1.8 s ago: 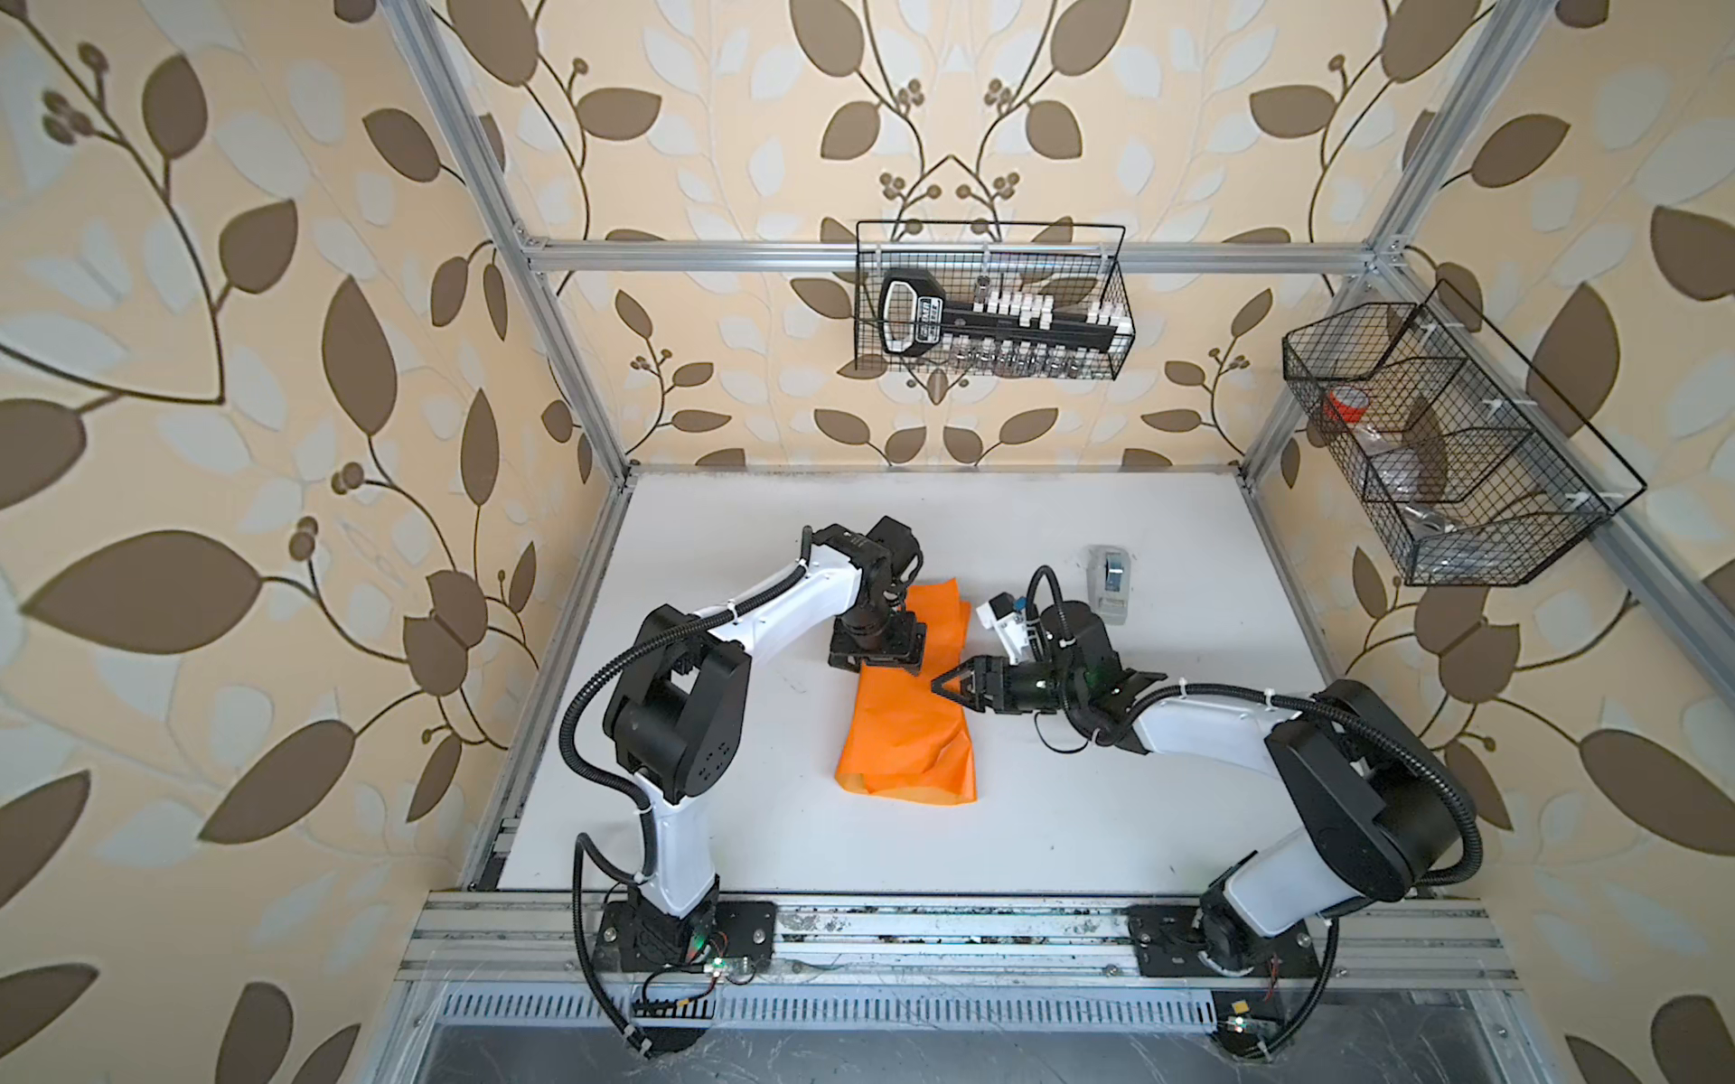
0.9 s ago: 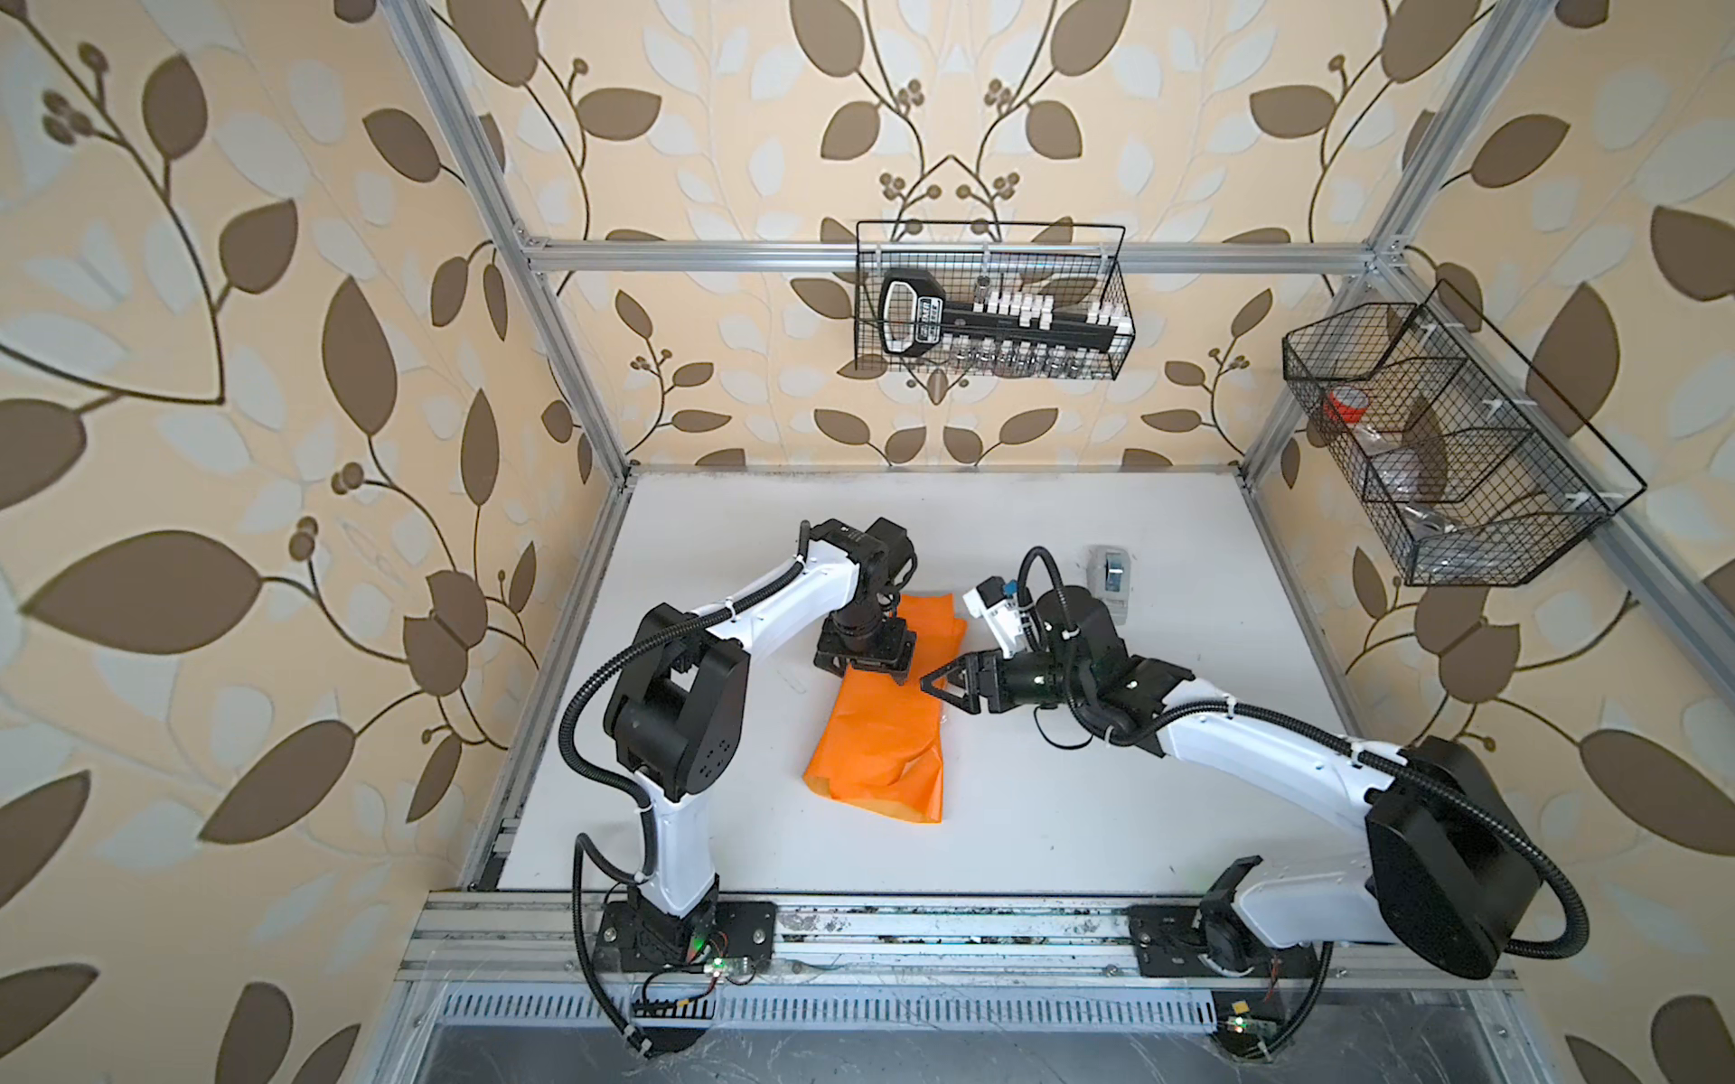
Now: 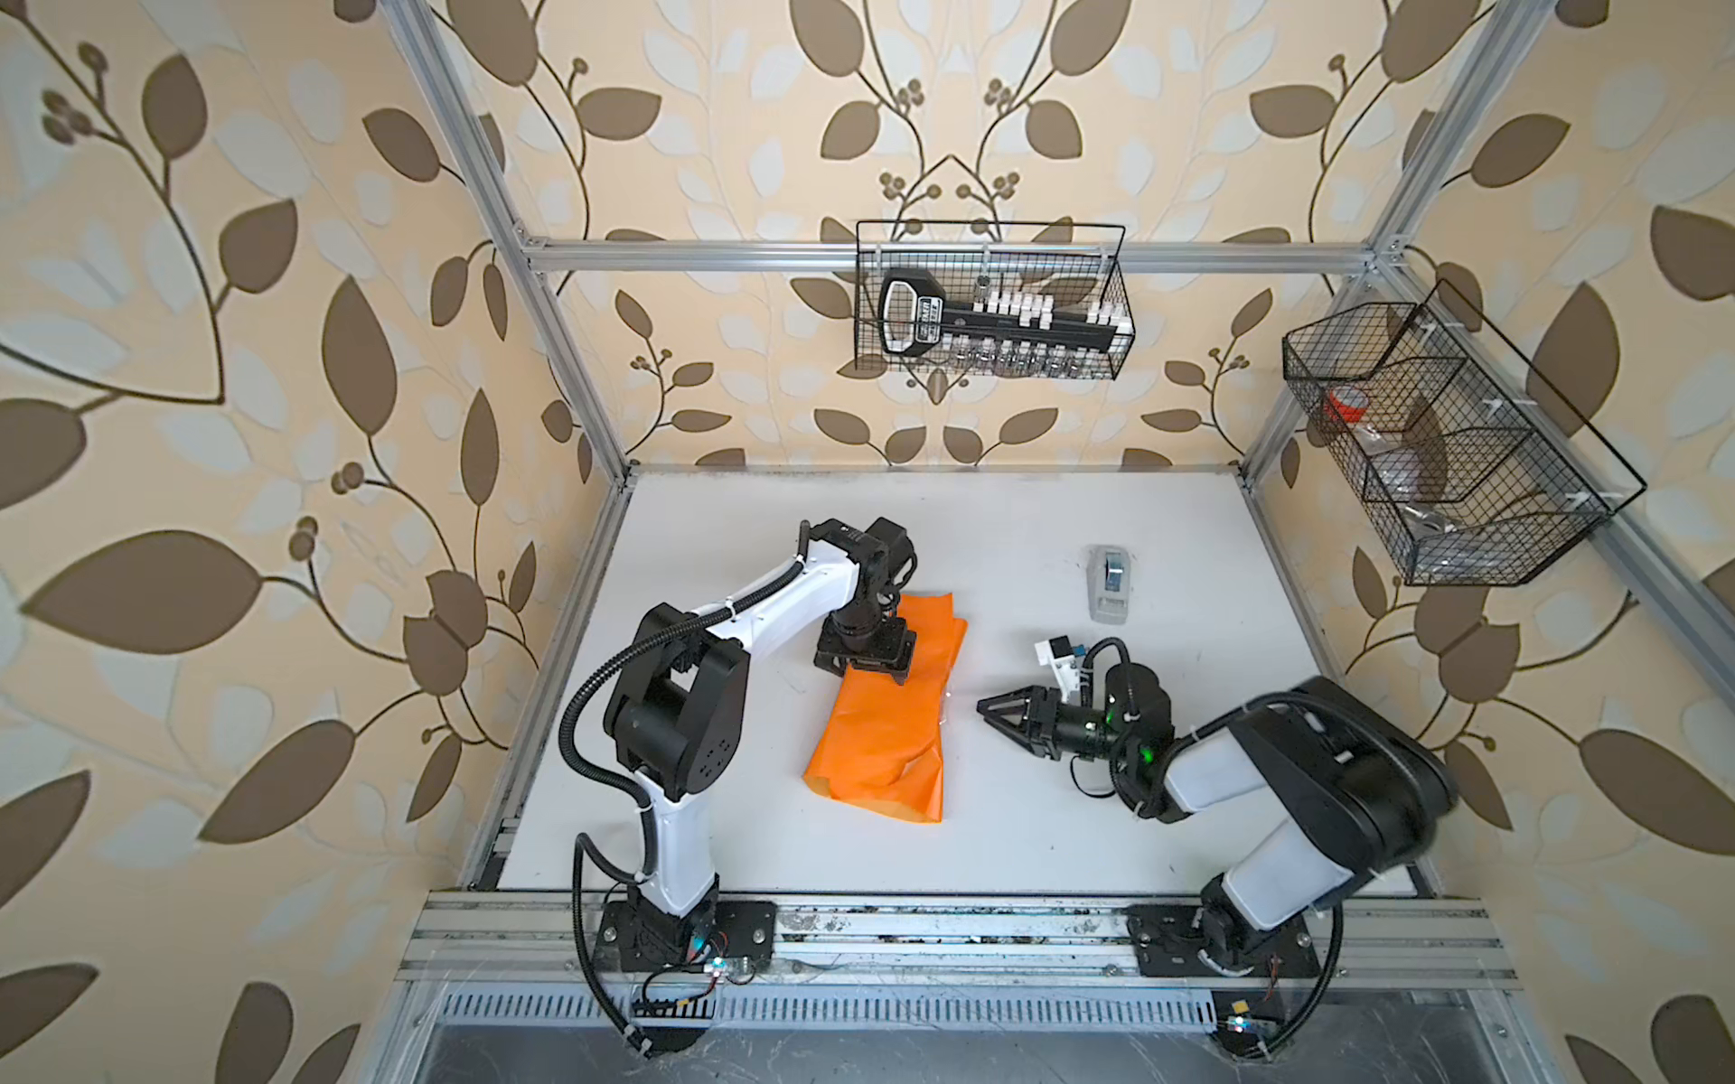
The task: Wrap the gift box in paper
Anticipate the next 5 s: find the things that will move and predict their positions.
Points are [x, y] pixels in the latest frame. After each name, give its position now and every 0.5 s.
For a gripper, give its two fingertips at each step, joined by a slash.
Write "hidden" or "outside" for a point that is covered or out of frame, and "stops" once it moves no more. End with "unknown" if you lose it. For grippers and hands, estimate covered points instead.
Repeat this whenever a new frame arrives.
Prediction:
right gripper: [976, 705]/[979, 713] [946, 707]/[949, 715] [946, 705]/[949, 713] [947, 710]/[949, 718] [948, 710]/[949, 716] [952, 698]/[954, 705] [960, 674]/[962, 680] [953, 696]/[954, 704] stops

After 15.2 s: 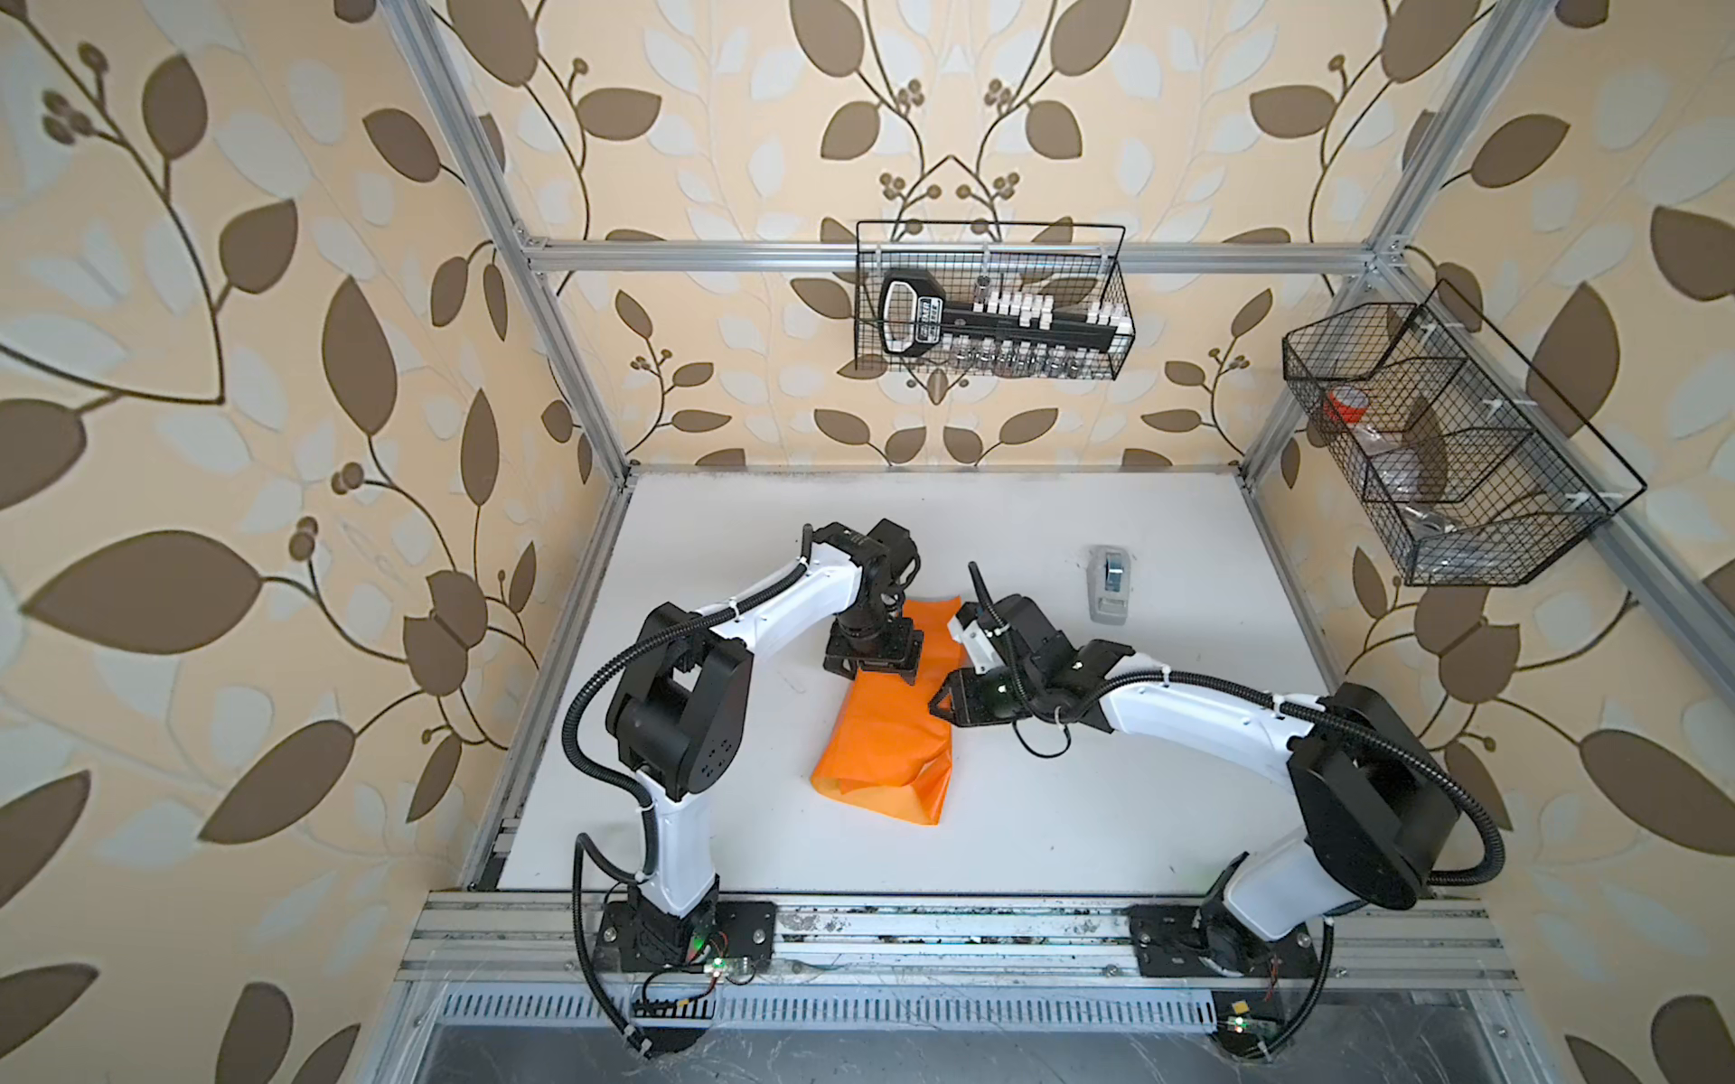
left gripper: [849, 677]/[911, 683] [849, 677]/[911, 683] [849, 677]/[911, 683] [849, 677]/[911, 683] [849, 677]/[911, 683] [849, 677]/[911, 683] [851, 664]/[916, 672] [875, 657]/[925, 660] [900, 672]/[933, 675] [923, 673]/[947, 675] [931, 679]/[951, 677]

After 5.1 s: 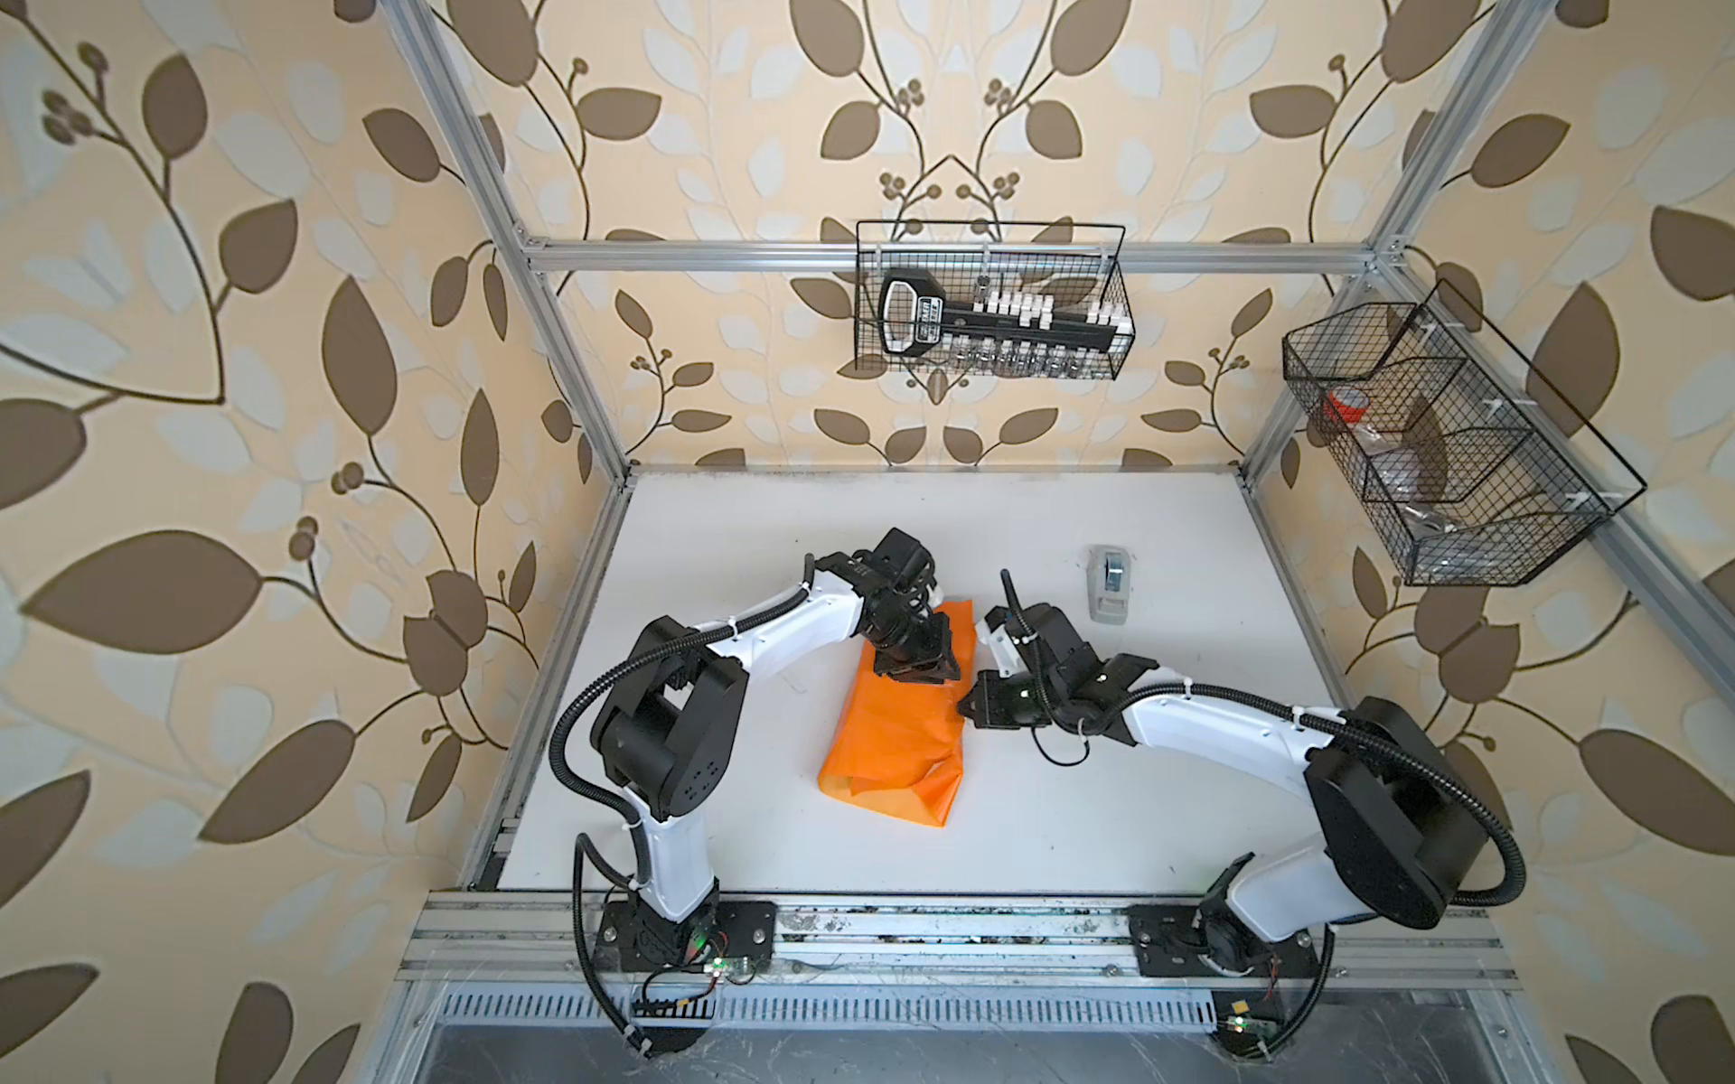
left gripper: [933, 680]/[951, 677] [932, 680]/[951, 677] [931, 680]/[950, 677] [930, 681]/[949, 678] [930, 685]/[949, 682] [930, 686]/[949, 683] [929, 676]/[954, 673] [928, 660]/[963, 655] [921, 649]/[955, 640] [895, 667]/[911, 649] [885, 701]/[901, 680]

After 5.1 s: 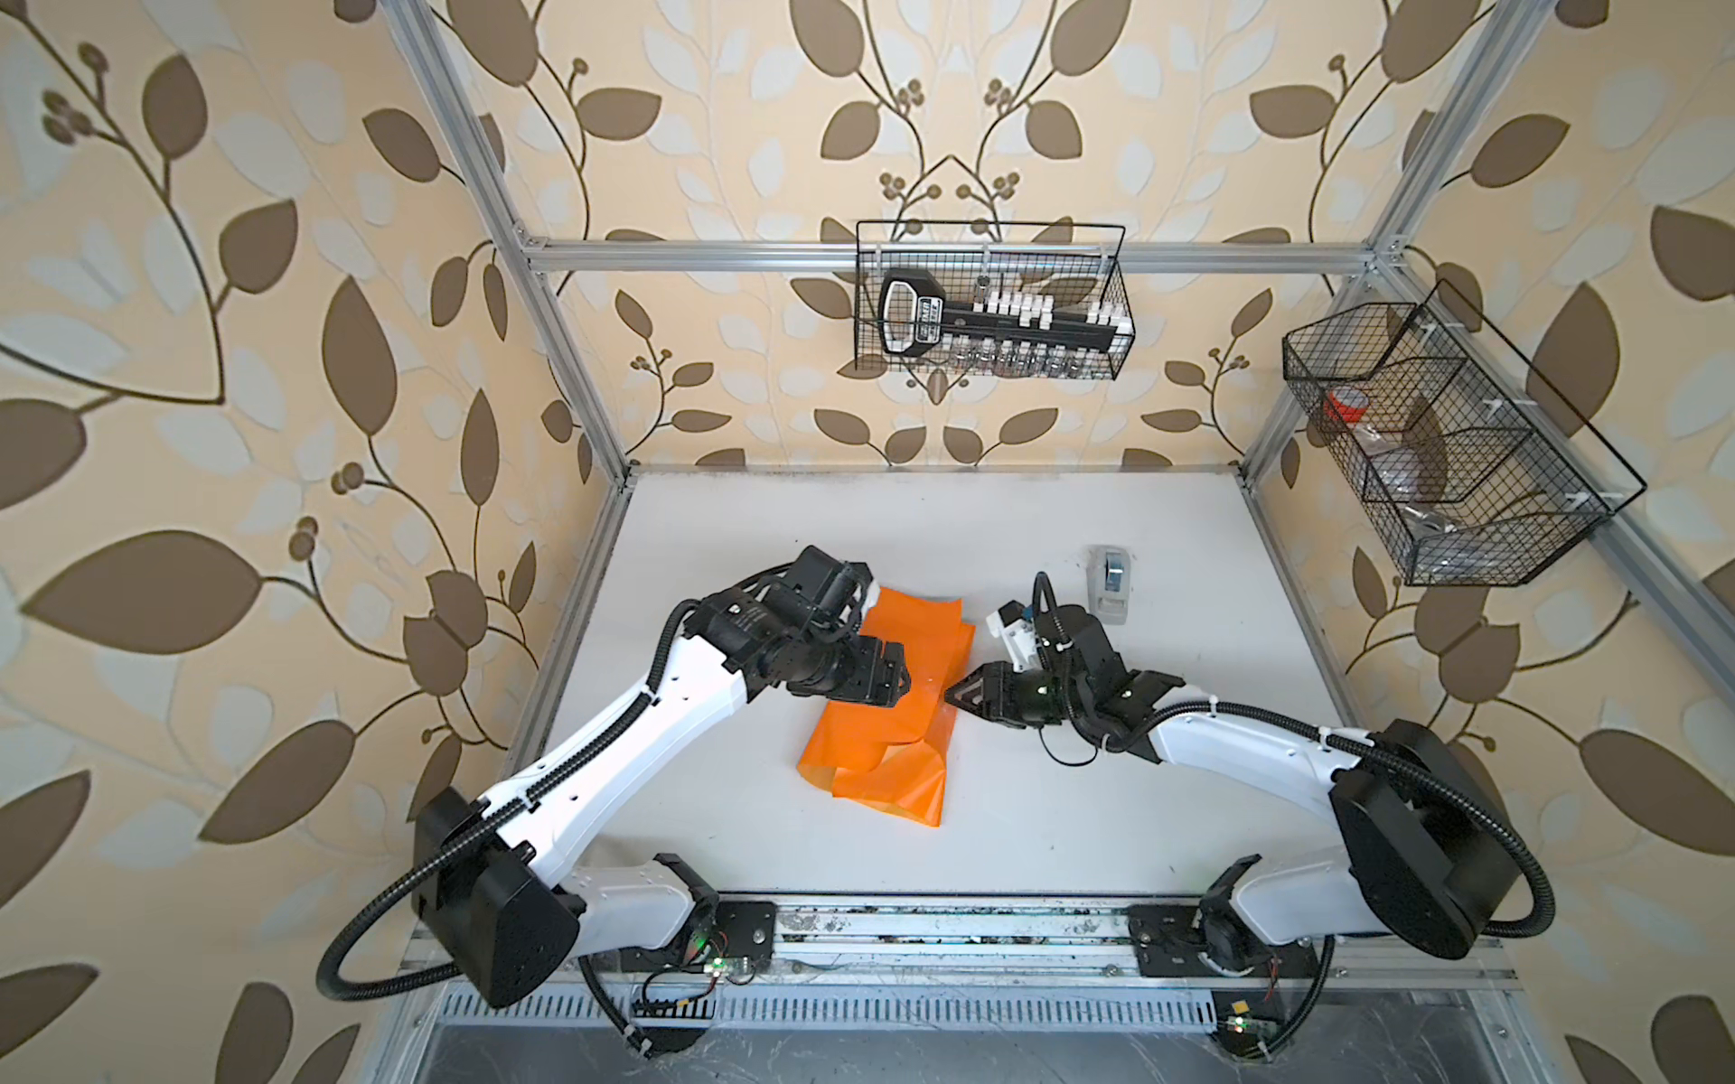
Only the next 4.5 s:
orange wrapping paper: [892, 707] [892, 707] [890, 707] [887, 707] [878, 707] [855, 702] [846, 702] [846, 702] [836, 692] [828, 686]
left gripper: [886, 705]/[903, 683] [924, 745]/[946, 715] [959, 735]/[979, 710] [995, 725]/[1012, 704] [908, 698]/[930, 673] [858, 685]/[879, 661] [895, 713]/[933, 710] [878, 718]/[911, 715] [845, 692]/[875, 692] [822, 686]/[854, 688]

